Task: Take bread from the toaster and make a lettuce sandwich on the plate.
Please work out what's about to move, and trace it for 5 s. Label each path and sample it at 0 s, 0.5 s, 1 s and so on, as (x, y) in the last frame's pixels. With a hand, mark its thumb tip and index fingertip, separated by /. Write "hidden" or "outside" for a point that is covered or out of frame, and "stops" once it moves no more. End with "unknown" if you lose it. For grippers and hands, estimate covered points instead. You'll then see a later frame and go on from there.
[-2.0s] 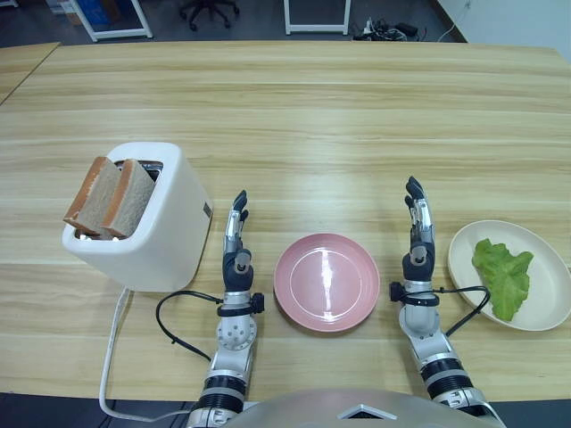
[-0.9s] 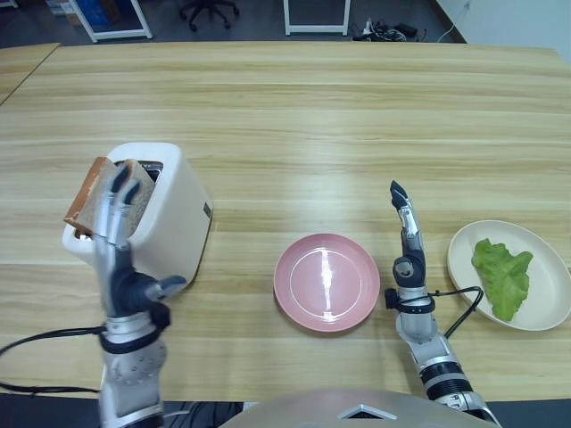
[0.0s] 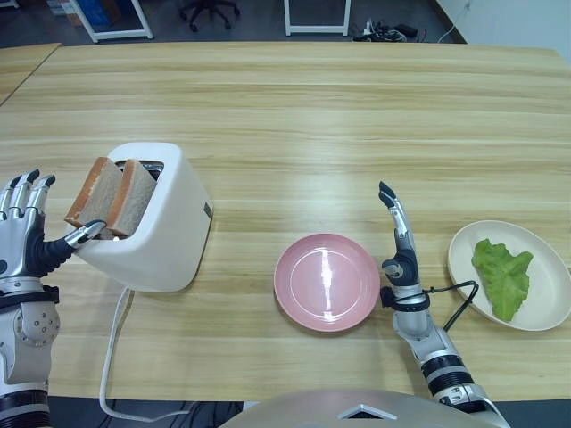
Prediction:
slice of white bread: (103, 203) (109, 200) (74, 169) (48, 137) (178, 206) (308, 275) (334, 289) (334, 290) (334, 290) (331, 291) (327, 292)
green lettuce leaf: (503, 276) (503, 276) (503, 276) (503, 276) (503, 276) (503, 276) (503, 276) (519, 268) (469, 245) (394, 252) (323, 276)
cream plate: (511, 275) (511, 275) (511, 275) (511, 275) (511, 275) (511, 275) (511, 275) (523, 271) stops
left robot hand: (103, 223)/(53, 177) (103, 211)/(85, 193) (56, 169)/(39, 157) (27, 138)/(27, 123) (160, 197)/(159, 181) (293, 255)/(292, 240) (315, 281)/(317, 250) (311, 283)/(314, 247) (288, 271)/(283, 223) (278, 263)/(268, 212) (275, 259)/(262, 207)
right robot hand: (384, 265)/(380, 194) (379, 267)/(375, 196) (381, 260)/(379, 191) (400, 254)/(402, 191) (464, 257)/(479, 211) (528, 261)/(555, 232) (506, 280)/(537, 248) (517, 282)/(528, 267) (478, 252)/(486, 236) (407, 256)/(409, 239) (338, 278)/(333, 261)

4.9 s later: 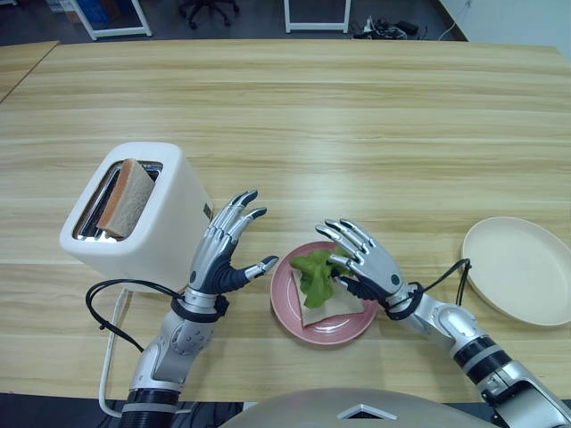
slice of white bread: (130, 204) (130, 204) (130, 204) (130, 204) (131, 204) (127, 200) (113, 189) (130, 203) stops
green lettuce leaf: (321, 275) (331, 283) stops
left robot hand: (277, 259)/(265, 210) (267, 259)/(250, 196) (249, 259)/(227, 188) (153, 230)/(102, 173) (136, 221)/(99, 180) (116, 206)/(99, 188) (75, 151)/(52, 157) (78, 150)/(60, 149) (126, 215)/(95, 173) (127, 219)/(100, 194) (121, 215)/(101, 201)
right robot hand: (335, 276)/(329, 259) (352, 286)/(346, 271) (346, 333)/(322, 272) (355, 303)/(349, 232) (354, 297)/(352, 226) (355, 298)/(353, 229) (355, 296)/(357, 227) (356, 294)/(360, 226) (355, 294)/(356, 228) stops

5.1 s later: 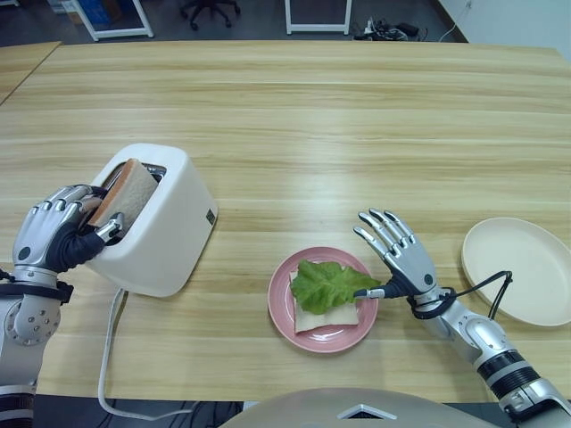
slice of white bread: (128, 203) (112, 193) (117, 199) (122, 205) (124, 208) (124, 208) (123, 206) (118, 198) (104, 180) (112, 185) (67, 137)
left robot hand: (120, 215)/(102, 202) (81, 155)/(54, 159) (74, 158)/(50, 162) (66, 160)/(46, 165) (80, 179)/(56, 171) (108, 208)/(77, 178) (127, 227)/(92, 186) (109, 210)/(86, 191) (79, 173)/(58, 163) (89, 174)/(70, 162) (29, 129)/(15, 122)

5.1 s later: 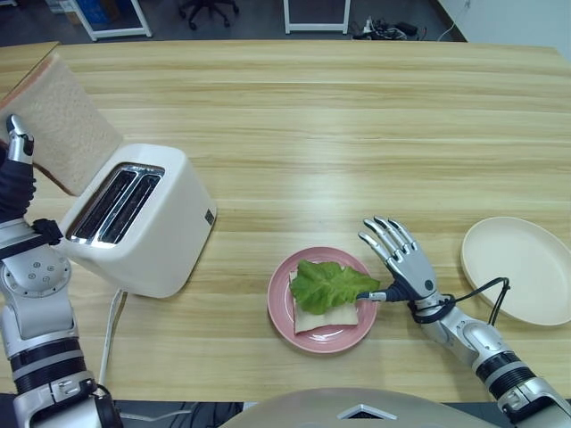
slice of white bread: (324, 300) (324, 300) (324, 300) (324, 300) (325, 297) (325, 289) (324, 281) (325, 274) (326, 270) (325, 235) (318, 203)
slice of white bread: (55, 125) (291, 247) (327, 293) (327, 293) (327, 289) (326, 279) (325, 270) (326, 261) (328, 257) (327, 224) (319, 192)
green lettuce leaf: (329, 286) (329, 286) (331, 287) (331, 287) (331, 284) (330, 275) (326, 266) (326, 259) (327, 255) (326, 222) (319, 191)
pink plate: (322, 300) (322, 300) (322, 300) (322, 300) (323, 296) (324, 288) (323, 280) (326, 274) (327, 270) (325, 236) (318, 204)
left robot hand: (13, 118)/(0, 111) (266, 224)/(260, 210) (307, 267)/(304, 254) (307, 268)/(304, 256) (307, 266)/(303, 255) (305, 264)/(299, 252) (300, 269)/(290, 244) (284, 297)/(278, 243) (286, 347)/(292, 333) (306, 286)/(308, 274) (304, 254)/(302, 231)
right robot hand: (358, 296)/(360, 235) (388, 283)/(399, 206) (385, 319)/(374, 235) (374, 338)/(354, 256) (367, 363)/(333, 284) (357, 373)/(316, 305) (349, 350)/(316, 291) (339, 333)/(325, 294) (367, 348)/(358, 333) (343, 294)/(339, 283) (333, 251)/(334, 225)

